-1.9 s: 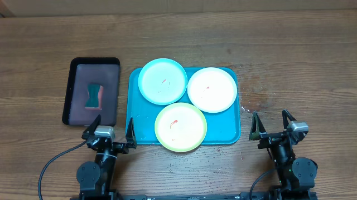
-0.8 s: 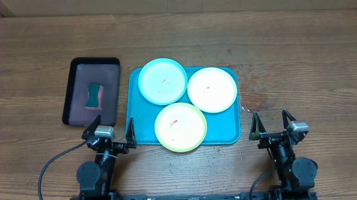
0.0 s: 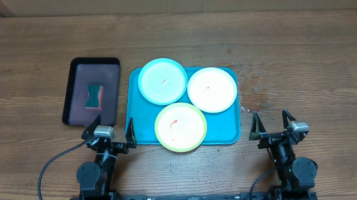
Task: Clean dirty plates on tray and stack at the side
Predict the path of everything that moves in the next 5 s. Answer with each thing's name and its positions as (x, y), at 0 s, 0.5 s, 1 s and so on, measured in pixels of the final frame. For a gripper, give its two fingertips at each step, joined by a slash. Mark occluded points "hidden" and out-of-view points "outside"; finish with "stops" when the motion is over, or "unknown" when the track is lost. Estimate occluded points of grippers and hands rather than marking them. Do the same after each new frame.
robot's left gripper: (101, 116)/(131, 118) (95, 116)/(125, 115) (92, 104)/(122, 100) (96, 99)/(125, 94) (86, 91)/(114, 84) (83, 93)/(106, 88) (92, 97)/(105, 95) (87, 95)/(101, 92) (88, 94)/(100, 92) (96, 96)/(96, 96) (96, 87)/(96, 87)
robot's right gripper: (255, 113)/(283, 111) (257, 110)/(284, 110) (258, 96)/(286, 101) (253, 87)/(281, 92) stops

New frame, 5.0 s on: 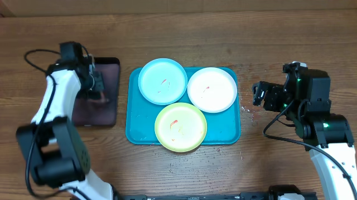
green and pink sponge: (97, 91) (90, 74) (87, 78) (92, 83) (94, 84) hidden hidden hidden hidden hidden (114, 101)
black water tray: (91, 91) (91, 91) (91, 91) (91, 91) (91, 91) (91, 91) (91, 91) (91, 91) (93, 94) (94, 97) (95, 98)
robot's left gripper: (96, 87)/(96, 87) (87, 71)/(87, 71) (87, 78)/(87, 78) (94, 82)/(95, 82) (95, 81)/(95, 81) (104, 88)/(104, 88) (103, 95)/(103, 95) (108, 111)/(109, 111) (109, 119)/(109, 119) (107, 104)/(107, 104) (114, 100)/(114, 100)

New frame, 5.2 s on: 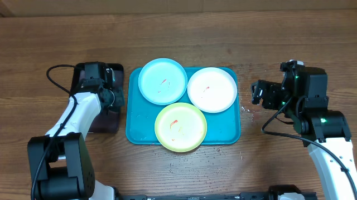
green and pink sponge: (114, 101) (114, 102) (134, 87) (154, 99) (173, 118) (181, 127) (180, 127) (178, 126) (168, 121) (181, 126) (175, 126)
yellow-green plate: (181, 127) (181, 127) (181, 127) (181, 127) (181, 127) (181, 127) (180, 127) (180, 127) (178, 126) (180, 127) (175, 120)
light blue plate: (163, 81) (163, 81) (163, 81) (163, 81) (163, 81) (163, 81) (163, 81) (163, 81) (162, 80) (162, 80) (159, 72)
robot's left gripper: (116, 99)/(116, 99) (115, 99)/(115, 99) (131, 82)/(131, 82) (169, 98)/(169, 98) (182, 120)/(182, 120) (181, 126)/(181, 126) (183, 126)/(183, 126) (178, 127)/(178, 127) (165, 116)/(165, 116) (182, 127)/(182, 127) (177, 126)/(178, 126)
robot's right gripper: (252, 86)/(279, 90) (250, 87)/(277, 90) (218, 111)/(240, 111) (204, 126)/(216, 124) (202, 126)/(214, 123) (203, 130)/(214, 128) (203, 130)/(211, 129) stops

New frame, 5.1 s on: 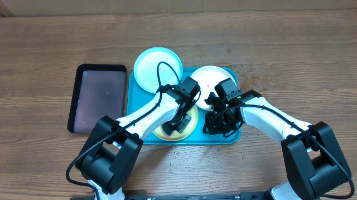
green and pink sponge: (173, 126) (170, 113) (139, 98) (131, 96) (131, 96) (131, 95) (131, 95) (131, 95) (131, 95) (128, 95) (123, 93)
yellow-green plate: (174, 118) (168, 117) (167, 116) (168, 117) (170, 119) (177, 106) (179, 92) (175, 79) (178, 72) (207, 65) (274, 61)
robot's left gripper: (171, 124)/(171, 124) (170, 111)/(170, 111) (137, 91)/(137, 91) (132, 90)/(132, 90) (132, 90)/(132, 90) (131, 90)/(132, 90) (131, 90)/(131, 90) (131, 90)/(131, 90) (131, 90)/(131, 90) (128, 89)/(128, 89) (122, 87)/(122, 87)
robot's right gripper: (204, 132)/(210, 131) (202, 135)/(214, 133) (193, 117)/(207, 112) (190, 120)/(197, 117) (195, 114)/(195, 114) (204, 97)/(204, 97) (203, 86)/(203, 86) (199, 78)/(199, 78) (201, 74)/(201, 74) (229, 66)/(229, 66) (293, 78)/(293, 78)

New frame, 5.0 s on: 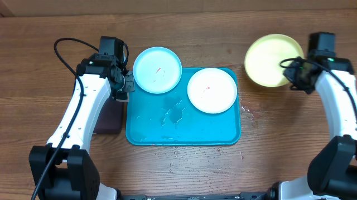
green and pink sponge: (123, 93) (117, 92) (110, 92) (106, 95) (108, 97) (110, 100) (112, 102) (112, 102) (110, 101) (108, 100) (108, 99)
yellow-green plate: (274, 61) (274, 84) (272, 91) stops
robot's left gripper: (122, 87)/(122, 87) (116, 86)/(116, 86) (109, 86)/(109, 86) (108, 92)/(108, 92) (103, 99)/(118, 97) (106, 94)/(117, 92) (104, 94)/(115, 92) (104, 103)/(117, 101) (109, 103)/(110, 103) (97, 94)/(112, 91) (108, 97)/(109, 97)
robot's right gripper: (293, 78)/(293, 78) (291, 101)/(291, 101) (277, 95)/(291, 106) (243, 92)/(258, 96) stops

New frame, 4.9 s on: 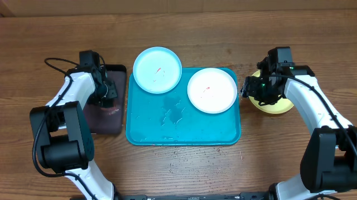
green and pink sponge: (108, 100) (107, 98) (107, 101) (107, 103) (106, 101) (106, 101) (105, 98) (104, 90) (103, 86) stops
robot's left gripper: (108, 98)/(109, 98) (98, 96)/(113, 92) (103, 108)/(115, 105) (102, 112)/(109, 110) (94, 96)/(108, 92) (103, 100)/(108, 99) (105, 97)/(105, 97) (102, 83)/(102, 83) stops
robot's right gripper: (240, 93)/(256, 97) (241, 93)/(256, 97) (241, 93)/(256, 97) (241, 93)/(256, 97) (241, 93)/(256, 97) (241, 93)/(256, 97) (235, 76)/(253, 79) (207, 47)/(228, 44) (177, 59)/(193, 54) (177, 69)/(186, 68) (178, 73)/(183, 73)

